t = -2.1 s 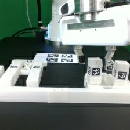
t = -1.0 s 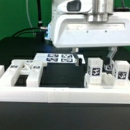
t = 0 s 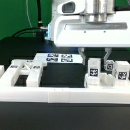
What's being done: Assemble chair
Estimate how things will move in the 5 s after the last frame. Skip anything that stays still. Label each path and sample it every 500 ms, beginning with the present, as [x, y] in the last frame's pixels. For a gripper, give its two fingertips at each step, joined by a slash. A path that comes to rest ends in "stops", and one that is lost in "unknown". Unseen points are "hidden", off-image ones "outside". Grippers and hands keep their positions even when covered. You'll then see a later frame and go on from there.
gripper: [89, 65]/[101, 65] [91, 65]/[100, 66] [95, 66]/[100, 68] [88, 66]/[109, 70] [83, 66]/[109, 66] [81, 67]/[107, 66] [87, 67]/[99, 67] [90, 67]/[101, 68] [94, 67]/[99, 70] [90, 66]/[105, 72] [83, 67]/[108, 70]

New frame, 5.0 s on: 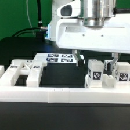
gripper: [83, 67]/[108, 70] [83, 67]/[110, 69] [88, 69]/[103, 69] [90, 69]/[102, 69] [91, 68]/[100, 71] [92, 68]/[97, 72] [88, 66]/[108, 73] [84, 67]/[110, 70] [82, 68]/[109, 68] [90, 68]/[101, 68] [90, 67]/[101, 70]

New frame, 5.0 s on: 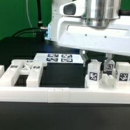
white chair leg: [95, 75] [95, 75] [95, 75] [96, 75] [95, 74] [95, 74] [94, 74] [92, 74] [93, 74] [89, 72] [90, 72]
white chair leg: [123, 76] [123, 76] [123, 76] [123, 76] [122, 75] [121, 74] [120, 74] [119, 75] [120, 75] [117, 75] [117, 74]
white chair seat: [106, 84] [106, 84] [106, 84] [106, 84] [105, 84] [105, 83] [104, 84] [103, 84] [105, 84] [102, 82] [102, 83]
gripper: [90, 67]/[101, 70] [92, 67]/[99, 70] [89, 65]/[109, 72] [86, 67]/[113, 71] [84, 69]/[111, 70] [79, 70]/[105, 69] [83, 67]/[106, 65] [90, 66]/[101, 65] [89, 66]/[101, 66] [84, 64]/[95, 66] [77, 60]/[102, 63]

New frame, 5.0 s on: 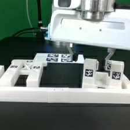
white chair leg: [90, 72] [90, 72] [90, 72] [90, 72] [90, 72] [90, 72] [89, 66] [87, 60] [86, 53] [76, 48] [66, 47]
white chair leg: [117, 74] [117, 74] [117, 74] [117, 74] [117, 74] [117, 75] [116, 69] [115, 62] [114, 56] [104, 51] [94, 49]
white chair seat: [102, 83] [102, 83] [102, 83] [102, 83] [102, 83] [102, 83] [101, 78] [99, 72] [98, 67] [88, 60] [79, 56]
gripper: [77, 60]/[102, 63] [78, 53]/[104, 56] [80, 53]/[106, 55] [79, 60]/[104, 62] [78, 71]/[101, 74] [74, 79]/[97, 82] [74, 81]/[92, 84] [81, 82]/[87, 83] [80, 66]/[81, 67] [73, 56]/[75, 56] [58, 53]/[59, 53]

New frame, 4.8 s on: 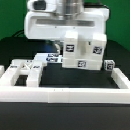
white chair leg: [70, 45] [64, 52] [63, 59] [62, 69] [58, 72] stops
white chair leg: [98, 47] [91, 53] [89, 59] [87, 70] [71, 78] stops
white chair seat: [82, 56] [76, 58] [75, 59] [74, 61] [74, 63] stops
gripper: [64, 54]/[65, 54] [58, 53]/[60, 53] [57, 56]/[58, 56] [56, 60]/[57, 60] [47, 60]/[64, 60] [39, 57]/[61, 56] [33, 55]/[56, 54] [22, 57]/[47, 55] [17, 57]/[42, 58] [17, 65]/[41, 65] [19, 67]/[43, 67]

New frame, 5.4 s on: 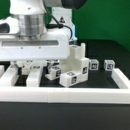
white chair backrest: [24, 73] [24, 73] [24, 73] [23, 68] [21, 63] [20, 58] [21, 47] [26, 38] [34, 32] [47, 30] [61, 30]
gripper: [21, 74]/[45, 73] [22, 77]/[45, 77] [23, 82]/[46, 81] [27, 82]/[41, 81] [27, 81]/[37, 80] [25, 64]/[36, 63] [28, 47]/[38, 47] [27, 48]/[37, 48] [32, 35]/[40, 35] [36, 35]/[43, 36] [60, 36]/[67, 38]

